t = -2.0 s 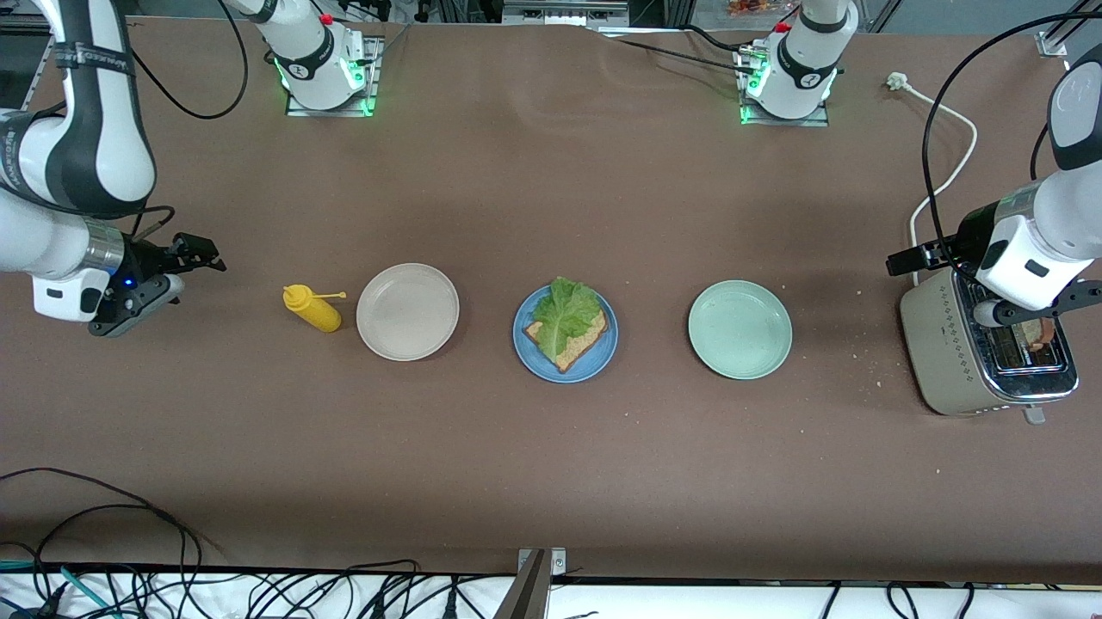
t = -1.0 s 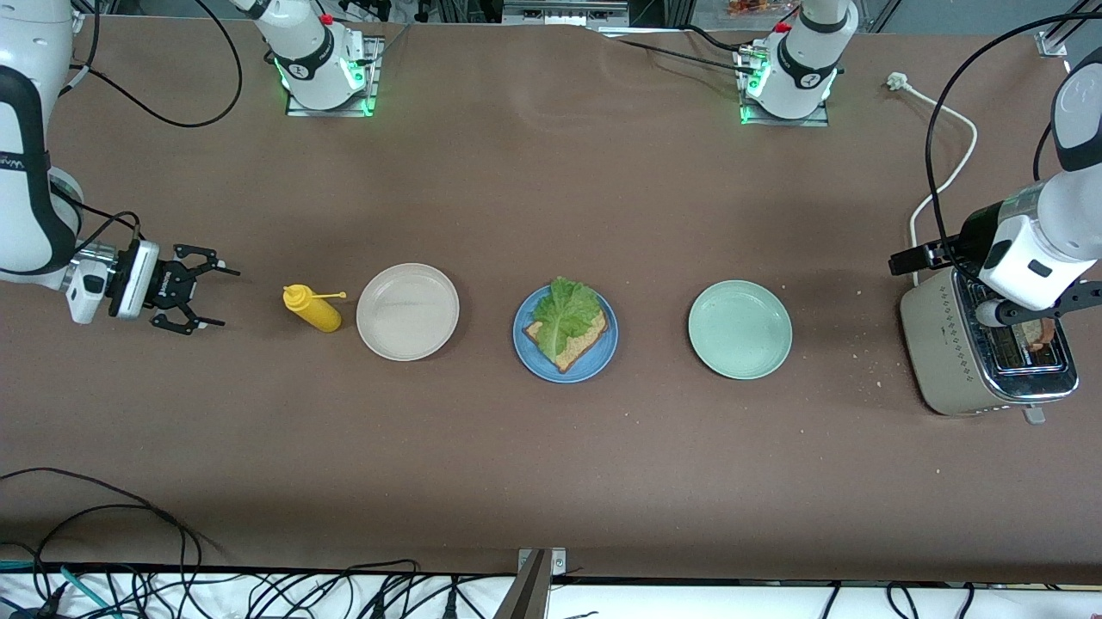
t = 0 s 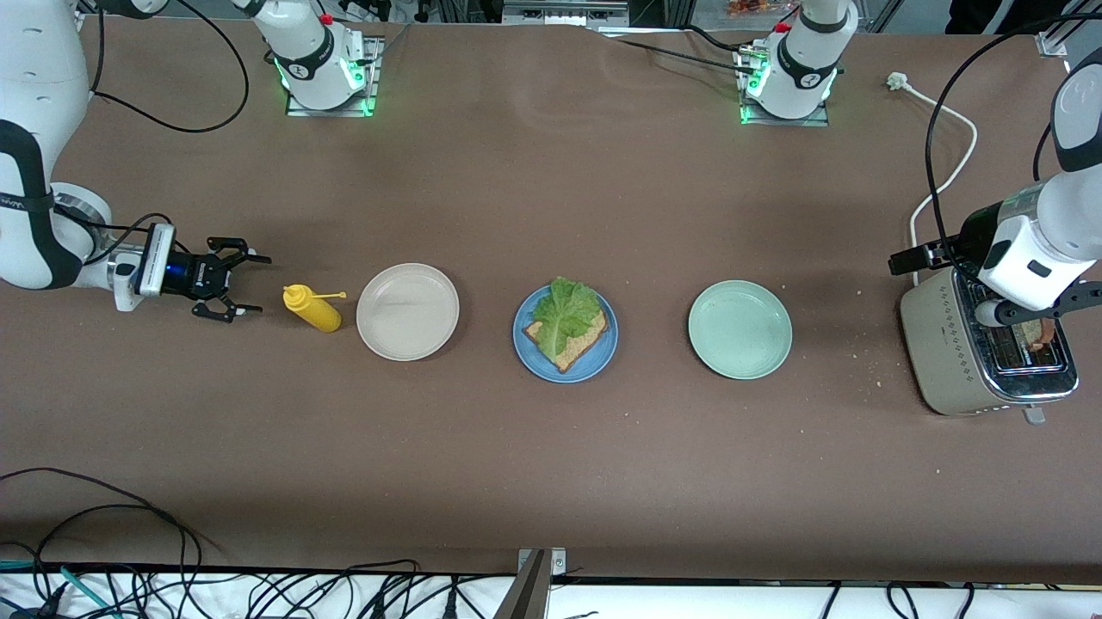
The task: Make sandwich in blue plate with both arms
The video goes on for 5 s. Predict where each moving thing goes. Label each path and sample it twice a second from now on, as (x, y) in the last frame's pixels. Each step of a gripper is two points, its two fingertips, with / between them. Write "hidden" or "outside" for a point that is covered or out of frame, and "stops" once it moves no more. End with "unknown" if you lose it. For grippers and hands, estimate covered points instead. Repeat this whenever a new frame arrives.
yellow mustard bottle: (312, 308) (312, 308) (312, 308) (312, 308) (312, 308) (313, 306) (317, 304) (311, 307) (302, 312) (318, 312) (352, 312)
robot's right gripper: (263, 307)/(271, 262) (265, 307)/(275, 263) (280, 308)/(289, 264) (287, 319)/(300, 275) (299, 322)/(312, 278) (317, 320)/(327, 283) (325, 310)/(328, 299) (322, 311)/(323, 305) (312, 317)/(313, 310) (331, 320)/(333, 313) (360, 315)/(362, 308)

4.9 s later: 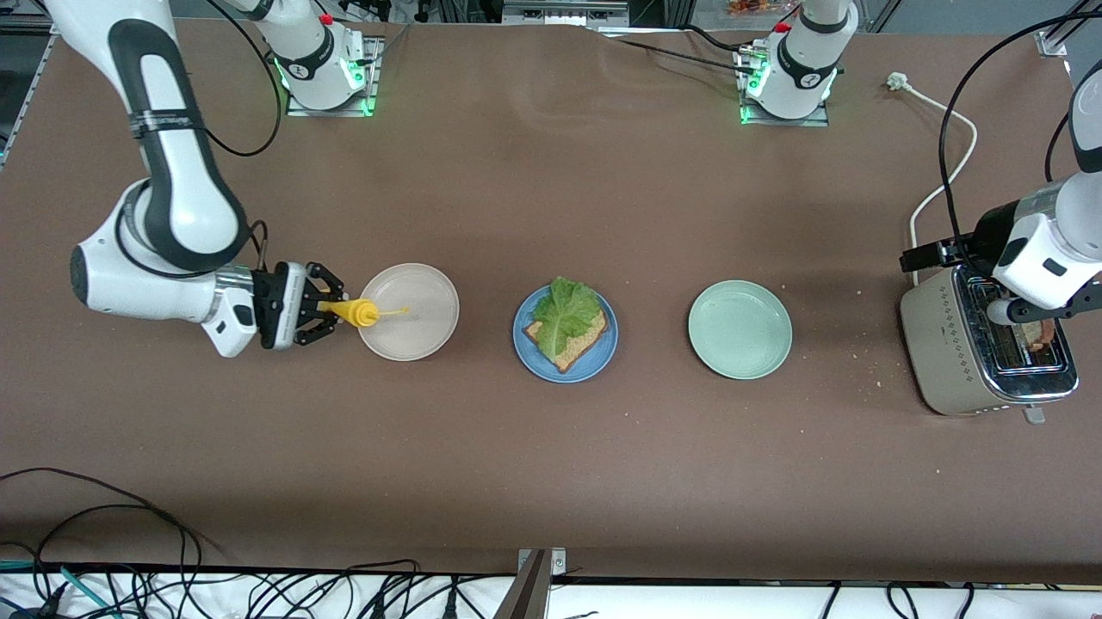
yellow mustard bottle: (346, 311) (387, 314) (417, 307) (410, 299) (425, 292) (439, 288) (441, 287) (435, 290) (425, 294) (382, 302) (334, 297)
robot's left gripper: (905, 263)/(965, 252) (912, 263)/(972, 251) (912, 261)/(972, 250) (912, 261)/(973, 250) (917, 260)/(978, 251) (922, 260)/(983, 251) (924, 259)/(984, 250) (935, 256)/(996, 248) (1042, 242)/outside (1064, 264)/outside (1046, 288)/outside
robot's right gripper: (357, 314)/(358, 307) (386, 317)/(388, 310) (410, 313)/(411, 307) (425, 304)/(426, 297) (435, 300)/(436, 294) (448, 296)/(448, 290) (447, 297)/(447, 291) (444, 296)/(445, 290) (418, 299)/(419, 292) (385, 305)/(386, 299) (334, 302)/(333, 296)

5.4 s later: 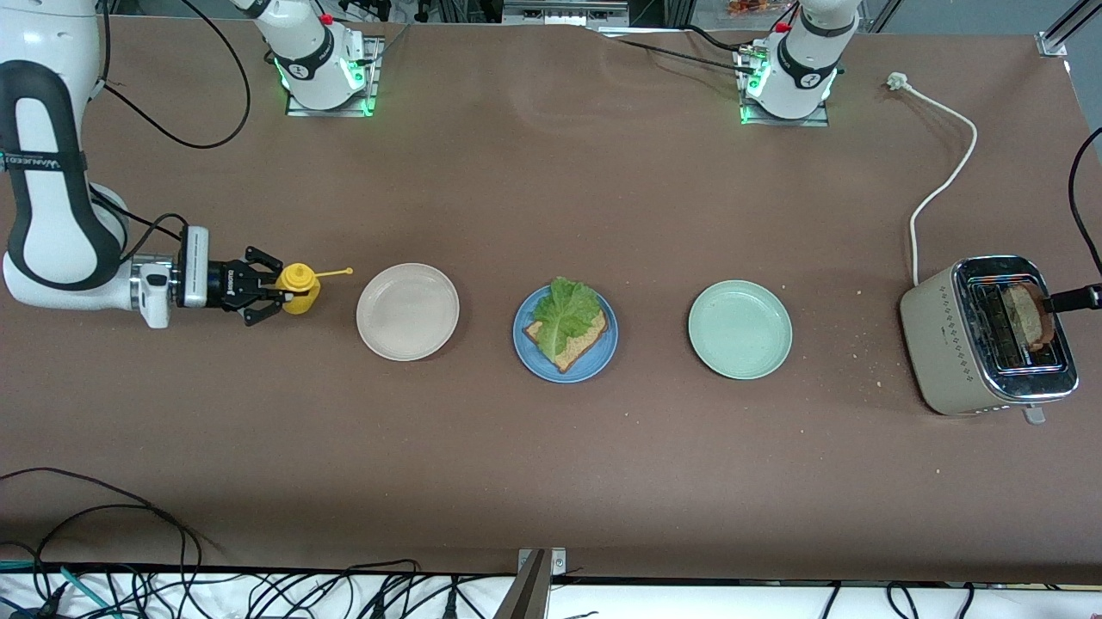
toasted bread slice: (1028, 316) (1028, 316) (1028, 316) (1035, 310) (1037, 289) (966, 279) (866, 284) (762, 294) (679, 313) (606, 312) (552, 310)
robot's left gripper: (1048, 305)/outside (1023, 323)/(1075, 311) (1017, 324)/(1045, 318) (1029, 319)/(1036, 318) (1063, 288)/(1069, 287) (991, 274)/(997, 272) (883, 272)/(888, 270) (776, 290)/(780, 288) (696, 306)/(700, 303) (614, 310)/(618, 307) (561, 308)/(565, 306)
robot's right gripper: (309, 291)/(309, 285) (296, 282)/(296, 276) (305, 284)/(305, 278) (319, 287)/(320, 281) (325, 289)/(326, 282) (318, 304)/(323, 270) (250, 301)/(257, 256) (227, 282)/(228, 234) (201, 274)/(211, 228) (138, 270)/(174, 237) (98, 250)/(160, 240)

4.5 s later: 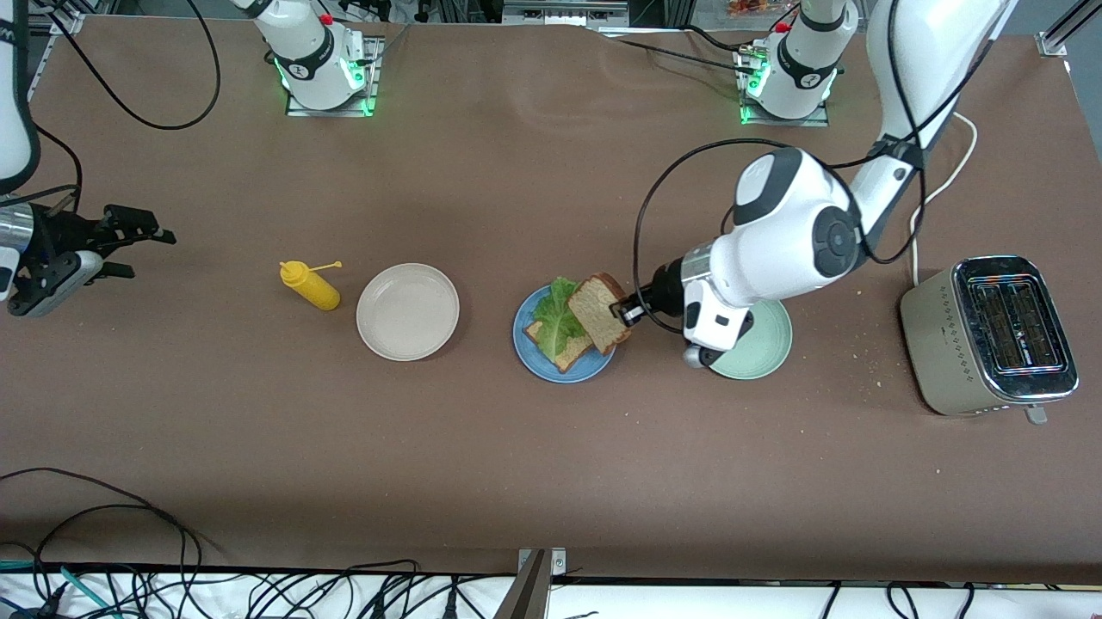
toasted bread slice: (599, 311) (549, 310) (541, 315) (542, 324) (547, 325) (558, 322) stops
robot's left gripper: (609, 310)/(613, 307) (558, 307)/(561, 305) (549, 311)/(553, 309) (552, 319)/(555, 317) (563, 315)/(566, 313) (580, 311)/(583, 309) (579, 306)/(583, 304) (578, 308)/(586, 302) (578, 309)/(588, 302) (575, 314)/(596, 299) (586, 311)/(611, 294)
robot's right gripper: (132, 271)/(171, 240) (95, 246)/(158, 238) (81, 221)/(145, 220) (80, 222)/(145, 222) (61, 207)/(127, 208) (47, 205)/(115, 207) stops

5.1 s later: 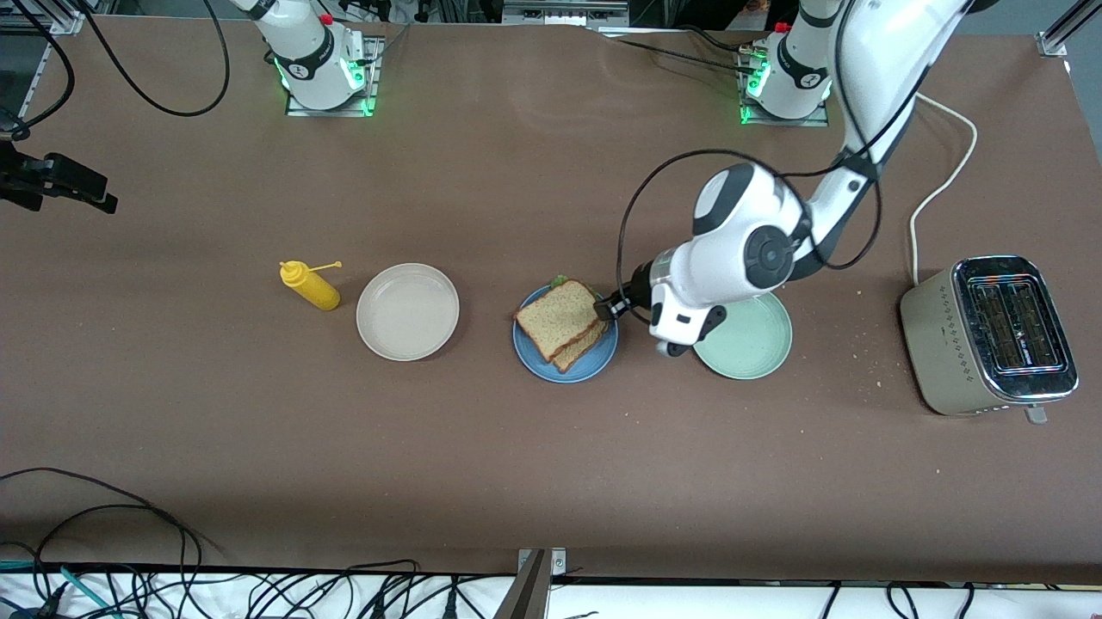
robot's left gripper: (595, 307)/(622, 289) (680, 282)/(719, 260) (767, 279)/(819, 254) (859, 280)/(916, 262) (871, 269)/(929, 255) (884, 267)/(944, 253) (890, 258)/(949, 243) (890, 243)/(948, 228) (891, 242)/(949, 228) (890, 243)/(948, 229) (899, 241)/(959, 232)

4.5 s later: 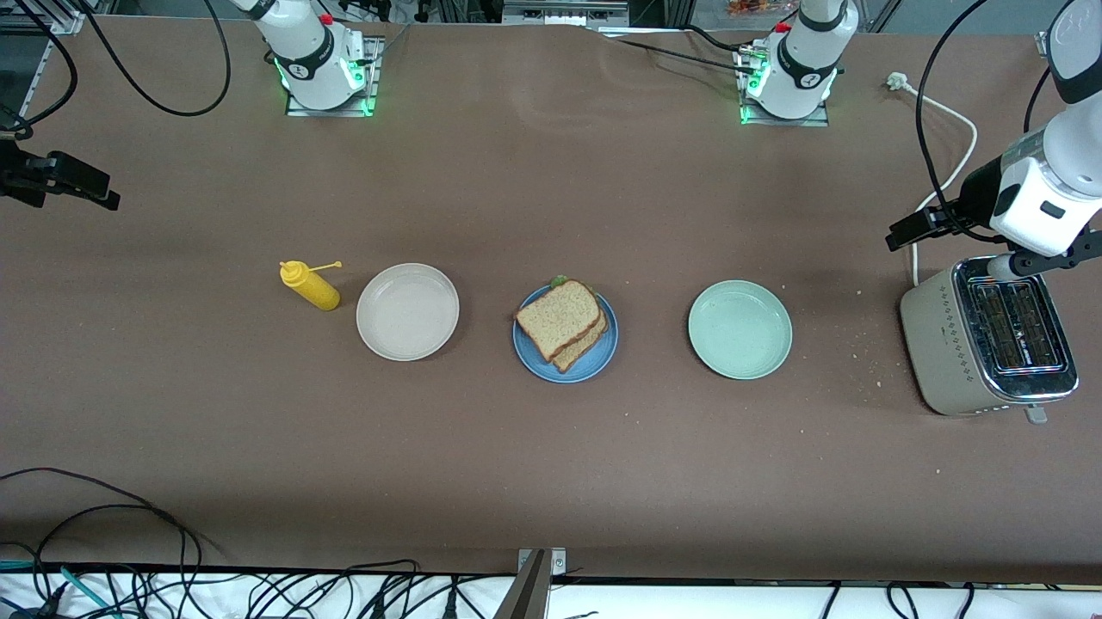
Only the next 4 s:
robot's left gripper: (890, 243)/(948, 229) (902, 241)/(963, 232) (910, 242)/(974, 232) stops

